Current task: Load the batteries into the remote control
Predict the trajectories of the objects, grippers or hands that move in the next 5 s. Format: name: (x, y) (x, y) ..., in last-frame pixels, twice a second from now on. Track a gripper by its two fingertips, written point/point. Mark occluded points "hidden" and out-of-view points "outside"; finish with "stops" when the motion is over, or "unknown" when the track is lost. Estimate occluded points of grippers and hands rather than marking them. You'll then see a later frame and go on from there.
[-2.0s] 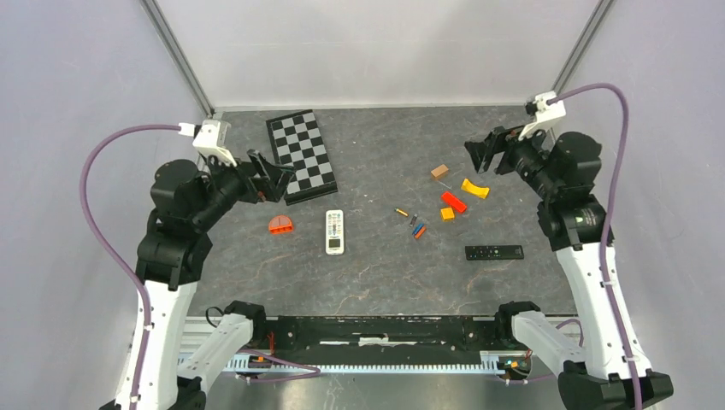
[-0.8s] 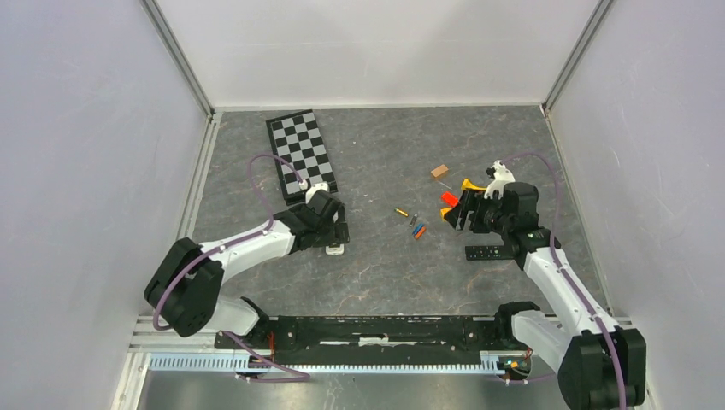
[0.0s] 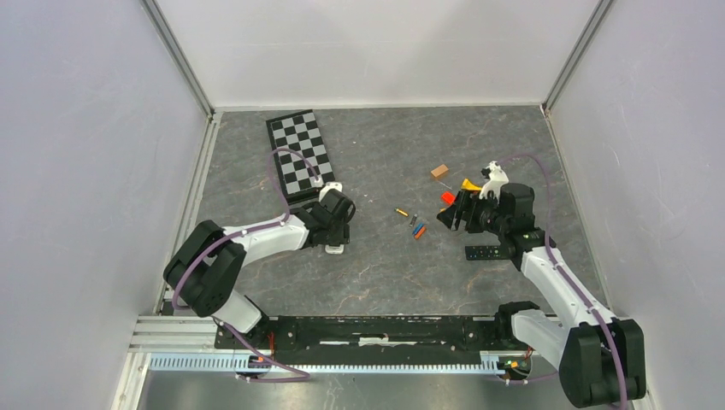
white remote control: (334, 232) (371, 236) (379, 233) (379, 222) (381, 210) (379, 211) (384, 213) (390, 220) (396, 233) (397, 235) (390, 227)
robot's left gripper: (329, 237)/(345, 237) (371, 239)/(383, 243) (373, 240)/(385, 247) (360, 218)/(383, 232) (355, 205)/(377, 226) (356, 204)/(372, 226) (373, 216)/(376, 221) (374, 228)/(377, 233) (391, 238)/(393, 242) (380, 245)/(381, 249) (378, 220)/(382, 232)
robot's right gripper: (437, 216)/(458, 215) (393, 226)/(409, 225) (383, 225)/(390, 228) (388, 208)/(392, 210) (390, 194)/(394, 199) (389, 197)/(392, 202) (389, 201)/(393, 206) (402, 197)/(421, 210) (401, 224)/(408, 205) (404, 240)/(403, 233) (401, 223)/(401, 218)

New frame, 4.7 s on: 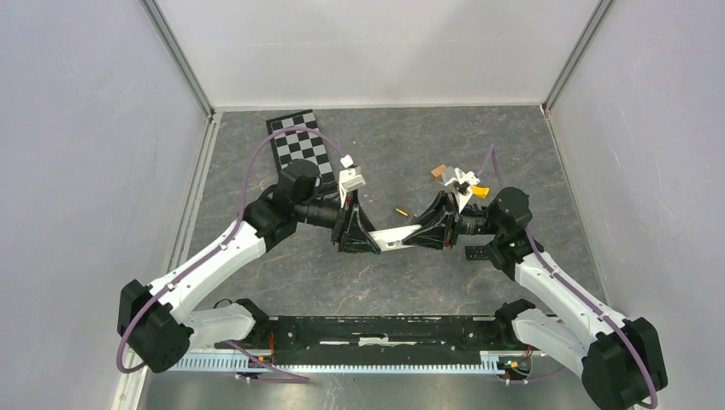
white remote control: (392, 238) (389, 218) (385, 216) (378, 224) (370, 241) (366, 251) (365, 251) (364, 251) (363, 252) stops
white battery cover: (404, 236) (402, 218) (400, 216) (392, 224) (382, 242) (377, 252) (376, 253) (374, 252) (373, 252) stops
robot's left gripper: (379, 236)/(381, 250) (378, 209)/(381, 217) (376, 210)/(379, 213) (372, 215)/(375, 217) (361, 246)/(366, 245) (359, 249)/(364, 247) (358, 248)/(363, 246) (358, 248)/(363, 246) (359, 249)/(363, 247) (356, 247)/(360, 245) (352, 244)/(357, 242)
robot's right gripper: (403, 238)/(402, 233) (399, 216)/(398, 212) (396, 215)/(395, 212) (391, 209)/(397, 201) (394, 229)/(402, 228) (384, 249)/(390, 250) (378, 250)/(385, 251) (376, 248)/(383, 249) (376, 249)/(381, 252) (376, 248)/(379, 250) (378, 236)/(382, 236)

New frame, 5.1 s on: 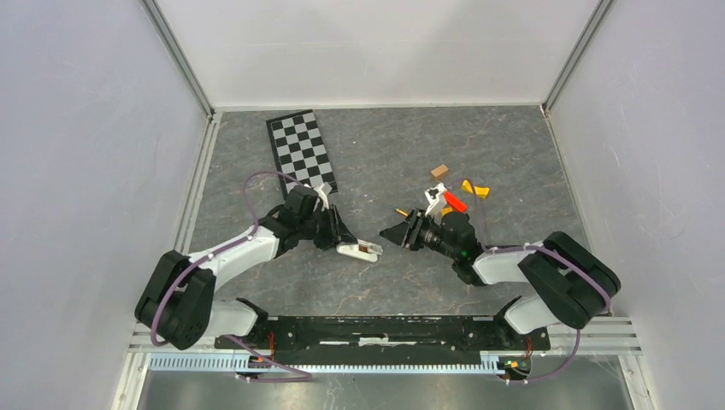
white remote control: (358, 250) (341, 241) (360, 240) (358, 240) (362, 215) (365, 203) (360, 206) (350, 217) (344, 221) (340, 218) (335, 216)
white battery cover: (372, 247) (394, 247) hidden hidden hidden (394, 247) stops
robot's left gripper: (350, 243)/(355, 241) (338, 235)/(344, 235) (355, 231)/(357, 236) (355, 231)/(356, 244) (357, 194)/(365, 207) (365, 180)/(369, 189) (365, 188)/(367, 191) (353, 207)/(355, 212) (347, 204)/(350, 208) (341, 200)/(345, 203) (335, 198)/(339, 200)
robot's right gripper: (381, 232)/(386, 233) (381, 237)/(399, 229) (371, 258)/(371, 231) (363, 257)/(362, 252) (363, 236)/(363, 231) (362, 226)/(361, 222) (359, 229)/(365, 209) (403, 209)/(421, 205) (419, 212)/(431, 213) (406, 208)/(418, 207) (412, 207)/(420, 205)

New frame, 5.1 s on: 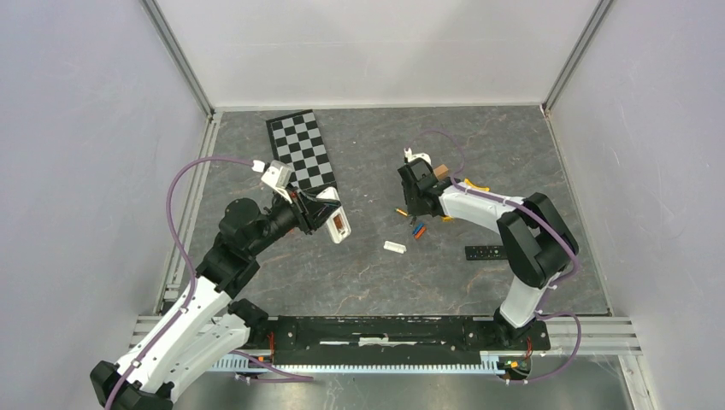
white remote control: (334, 215) (335, 217) (343, 223) (354, 226) (358, 223) (361, 225) (361, 225) (361, 224) (360, 223) (361, 210) (362, 210)
black battery: (413, 219) (413, 219) (413, 219) hidden (370, 215) (367, 224) (366, 226) (366, 229) (364, 225) (366, 212) (366, 213)
robot's left gripper: (334, 198)/(338, 200) (335, 200)/(339, 202) (343, 206)/(348, 207) (356, 210)/(359, 209) (357, 207)/(359, 205) (360, 210)/(362, 207) (361, 209)/(363, 206) (361, 209)/(364, 206) (360, 208)/(362, 205) (360, 194)/(362, 192) (361, 193)/(362, 191)
robot's right gripper: (412, 209)/(421, 208) (412, 216)/(418, 215) (413, 214)/(413, 214) (396, 197)/(396, 197) (368, 209)/(368, 209) (365, 215)/(365, 215) (364, 220)/(365, 219) (363, 224)/(367, 219) (360, 232)/(377, 218) (368, 218)/(382, 227) (363, 211)/(372, 227)

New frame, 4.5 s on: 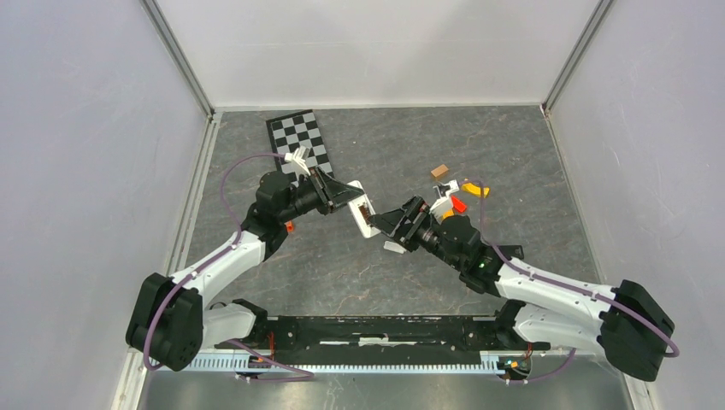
white remote control: (361, 210) (362, 210) (362, 211) (363, 212) (364, 211) (360, 214) (354, 218) stops
black battery: (366, 212) (366, 213) (367, 214) (367, 214) (368, 214) (364, 219) (358, 222) (356, 224) stops
robot's left gripper: (360, 193)/(362, 191) (361, 194)/(362, 192) (361, 195)/(363, 193) (362, 196)/(364, 194) (364, 195)/(365, 193) (362, 197)/(364, 195) (355, 201)/(358, 201) (353, 202)/(356, 202) stops
robot's right gripper: (368, 219)/(381, 229) (363, 211)/(371, 226) (363, 204)/(366, 221) (360, 208)/(360, 222) (360, 213)/(360, 221) (370, 212)/(373, 223) (381, 211)/(401, 208) (419, 225)/(430, 224) (416, 228)/(427, 227) (411, 222)/(425, 213) (400, 215)/(410, 206)

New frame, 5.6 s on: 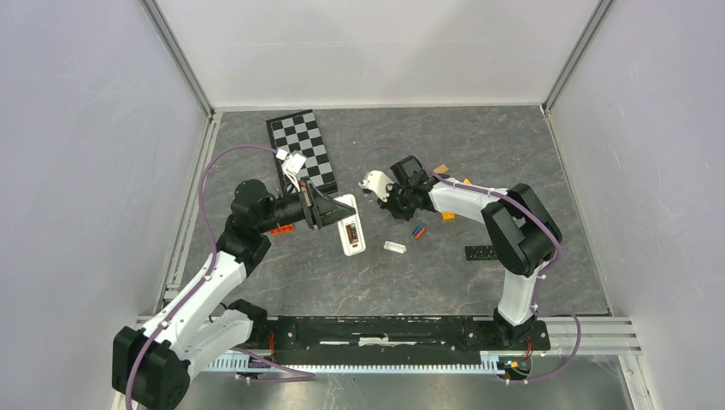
white remote control: (350, 225) (344, 221) (337, 220) (324, 229) (319, 235) stops
black battery: (353, 231) (347, 226) (340, 224) (328, 234) (322, 239) stops
robot's left gripper: (352, 207)/(354, 209) (349, 200)/(352, 202) (338, 200)/(341, 200) (324, 210)/(328, 212) (320, 216)/(324, 218) stops
robot's right gripper: (394, 215)/(395, 215) (391, 229)/(395, 215) (385, 218)/(395, 215) (391, 224)/(401, 229) (389, 221)/(396, 228) (388, 215)/(394, 222) (391, 224)/(396, 230) (398, 222)/(402, 228) (401, 224)/(401, 225) (397, 223)/(401, 228) (395, 227)/(397, 229)

